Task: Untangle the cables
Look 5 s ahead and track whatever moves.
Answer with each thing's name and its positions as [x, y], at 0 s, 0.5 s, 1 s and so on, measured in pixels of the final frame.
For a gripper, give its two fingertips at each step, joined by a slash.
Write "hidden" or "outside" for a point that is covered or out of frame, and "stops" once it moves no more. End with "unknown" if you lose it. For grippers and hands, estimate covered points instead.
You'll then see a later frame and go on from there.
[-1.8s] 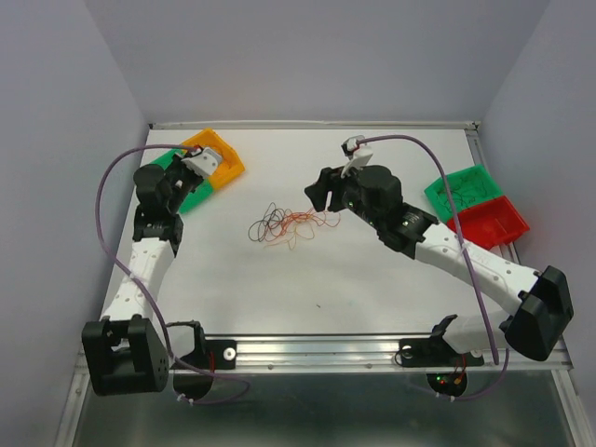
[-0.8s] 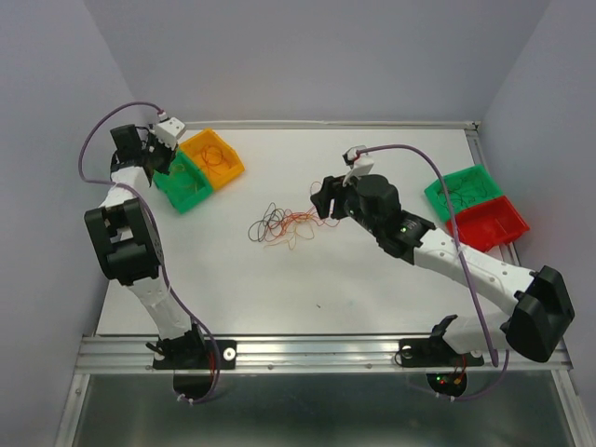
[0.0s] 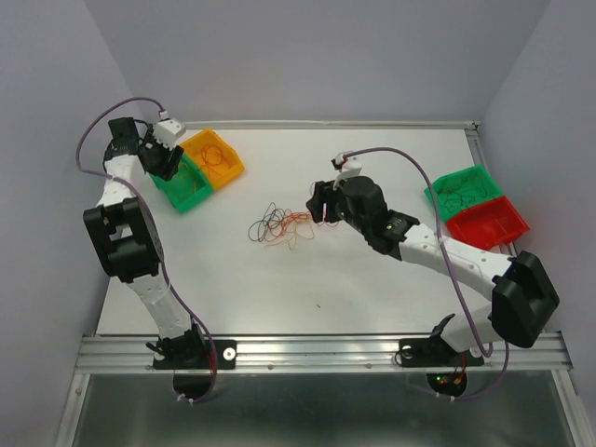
yellow cable: [189, 182] [190, 198] [191, 203] hidden hidden hidden hidden hidden [191, 190] hidden hidden
robot's left gripper: [162, 160]/[177, 170] [158, 148]/[172, 158] [180, 187]/[192, 201] [181, 194]/[185, 218] [196, 202]/[195, 223] [199, 199]/[197, 220] [197, 201]/[195, 224] [196, 200]/[193, 222] [195, 209]/[195, 209] [189, 174]/[189, 174] [187, 187]/[187, 187]

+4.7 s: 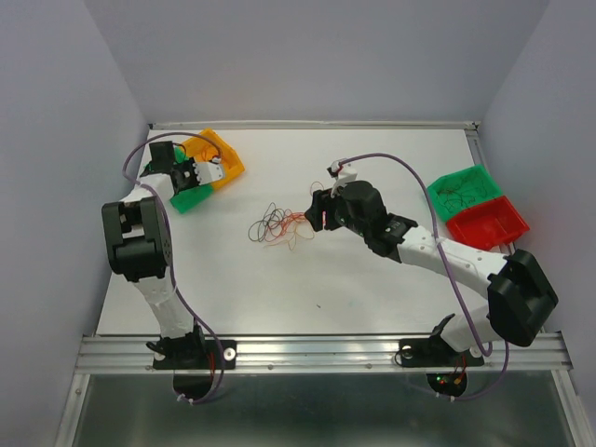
red cable: [305, 217] [305, 217] [305, 217] [305, 216] [304, 215] [310, 210] [318, 201] [322, 197] [316, 186] [311, 183] [308, 182]
red cable: [292, 225] [292, 225] [292, 225] [292, 225] [292, 225] [301, 221] [313, 213] [320, 208] [310, 199] [305, 196] [302, 196]
yellow cable: [290, 234] [290, 234] [290, 234] [290, 234] [290, 234] [298, 232] [314, 225] [326, 218] [316, 207] [311, 204] [309, 202]
robot's left gripper: [187, 177]/[187, 177] [186, 188]/[188, 191] [177, 176]/[184, 186] [173, 158]/[182, 170] [236, 161]/[245, 176] [275, 166]/[285, 181] [287, 180]/[295, 195] [274, 173]/[285, 191] [295, 204]/[299, 226] [303, 210]/[299, 228] [312, 198]/[308, 212]
robot's right gripper: [305, 213]/[322, 207] [305, 213]/[322, 207] [306, 216]/[324, 209] [311, 216]/[330, 210] [316, 222]/[334, 218] [325, 211]/[325, 211] [333, 186]/[333, 186] [334, 181]/[334, 181] [328, 166]/[328, 166] [320, 160]/[320, 160] [316, 163]/[316, 163]

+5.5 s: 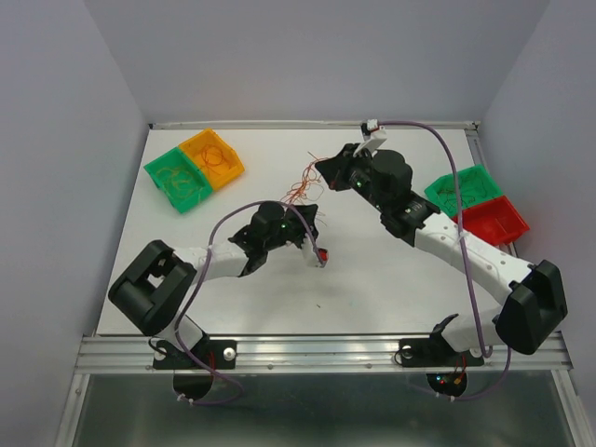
red cable: [305, 182] [349, 165] [403, 155] [389, 163] [344, 174] [306, 184] [303, 186] [296, 186] [288, 186] [273, 176] [253, 159]
red cable: [300, 196] [303, 202] [212, 212] [221, 228] [226, 225] [236, 216] [257, 225] [259, 226] [255, 223] [251, 222] [247, 222]
yellow cable: [307, 201] [287, 221] [223, 214] [230, 232] [237, 225] [246, 212] [276, 229] [281, 233] [278, 232] stops
robot's left gripper: [317, 208]/[317, 208] [284, 233]/[284, 233] [236, 224]/[236, 224] [246, 241]/[246, 241] [241, 213]/[241, 213] [252, 197]/[252, 197] [257, 186]/[267, 218] [268, 161]/[279, 192] [282, 167]/[291, 199] [289, 176]/[291, 181] [263, 156]/[263, 156]
robot's right gripper: [317, 162]/[317, 162] [387, 130]/[387, 130] [412, 147]/[412, 147] [393, 155]/[393, 155] [361, 154]/[361, 154] [324, 163]/[324, 163] [315, 165]/[315, 165] [293, 174]/[293, 174] [291, 160]/[291, 160] [289, 169]/[289, 169] [297, 175]/[310, 165]

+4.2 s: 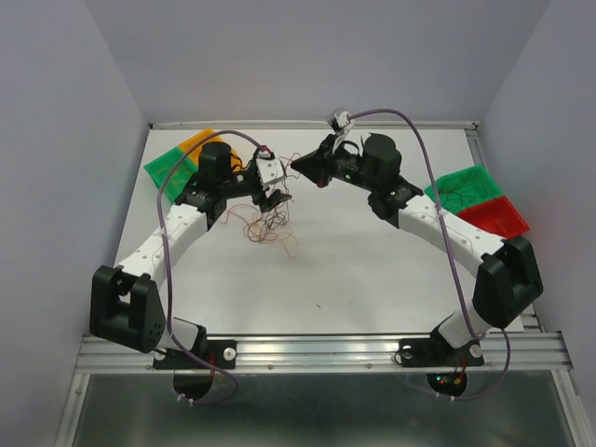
red cable: [284, 186] [265, 169] [243, 153] [223, 151] [215, 153] [213, 157] [214, 163] stops
robot's left gripper: [284, 169]/[292, 196] [287, 174]/[287, 174] [240, 142]/[240, 142] [217, 128]/[217, 128] [204, 141]/[204, 141] [209, 154]/[209, 154] [208, 160]/[214, 162] [198, 137]/[208, 140] [195, 123]/[212, 130] [202, 125]/[219, 133] [206, 131]/[223, 138]
robot's right gripper: [290, 165]/[290, 165] [290, 175]/[296, 168] [301, 175]/[314, 166] [305, 173]/[318, 164] [306, 178]/[319, 169] [306, 181]/[319, 172] [308, 184]/[320, 176] [303, 193]/[316, 186] stops

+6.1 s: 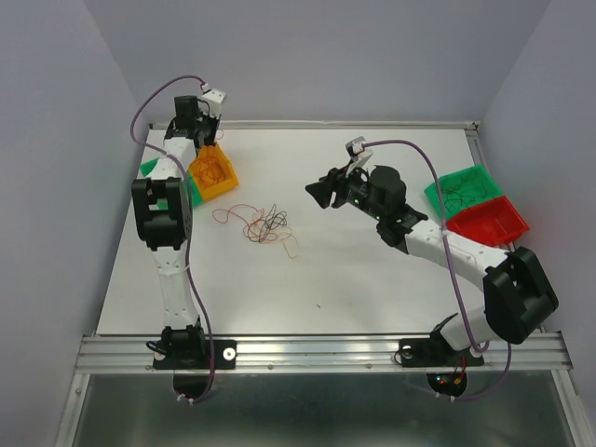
black cable: [267, 223] [267, 223] [267, 223] [267, 223] [267, 223] [267, 223] [272, 225] [280, 230] [282, 231] [284, 228] [279, 220]
red cable: [246, 222] [246, 222] [246, 222] [246, 222] [246, 222] [246, 222] [251, 223] [261, 226] [263, 229] [264, 229] [294, 222]
yellow cable: [276, 233] [276, 233] [276, 233] [276, 233] [276, 233] [274, 232] [278, 233] [286, 235] [290, 239] [292, 239] [310, 222]
robot's left gripper: [213, 135]/[213, 135] [204, 129]/[204, 129] [199, 148]/[199, 148] [197, 159]/[209, 163] [203, 142]/[225, 154] [219, 174]/[239, 189] [246, 186]/[262, 203] [274, 197]/[286, 213] [281, 202]/[291, 218] [292, 222]/[292, 223] [263, 163]/[263, 163]
robot's right gripper: [304, 188]/[316, 181] [305, 187]/[317, 180] [305, 186]/[317, 179] [307, 190]/[319, 184] [294, 214]/[306, 208] [278, 235]/[290, 227] [294, 235]/[294, 235] [298, 238]/[298, 238] [302, 243]/[302, 243] [305, 245]/[305, 245] [330, 228]/[330, 228]

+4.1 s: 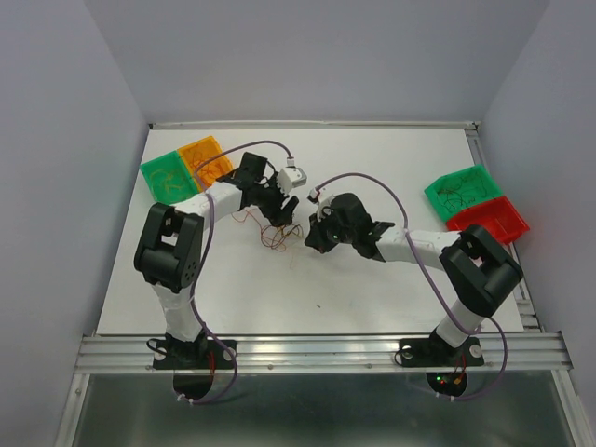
black cable: [282, 231] [284, 227] [278, 217] [271, 208] stops
red cable: [264, 229] [264, 229] [305, 219] [347, 209] [336, 206] [305, 184] [303, 182] [315, 182] [317, 191] [319, 200] [321, 208]
yellow cable: [291, 239] [292, 238] [316, 216] [339, 194] [331, 191] [318, 174] [306, 169] [329, 159] [326, 160] [323, 161] [320, 162]
robot's left gripper: [283, 207]/[292, 222] [289, 217]/[289, 217] [265, 163]/[265, 163] [274, 185]/[285, 195] [261, 165]/[284, 187] [279, 175]/[297, 203] [309, 172]/[310, 174] [313, 180]/[313, 180] [306, 182]/[310, 186] [283, 153]/[301, 177] [277, 168]/[295, 199]
robot's right gripper: [303, 244]/[303, 244] [306, 245]/[306, 245] [351, 213]/[351, 213] [353, 191]/[353, 191] [342, 185]/[342, 185] [332, 172]/[332, 172] [318, 171]/[318, 171] [344, 150]/[344, 150] [417, 109]/[417, 109] [343, 143]/[343, 143] [326, 166]/[326, 166]

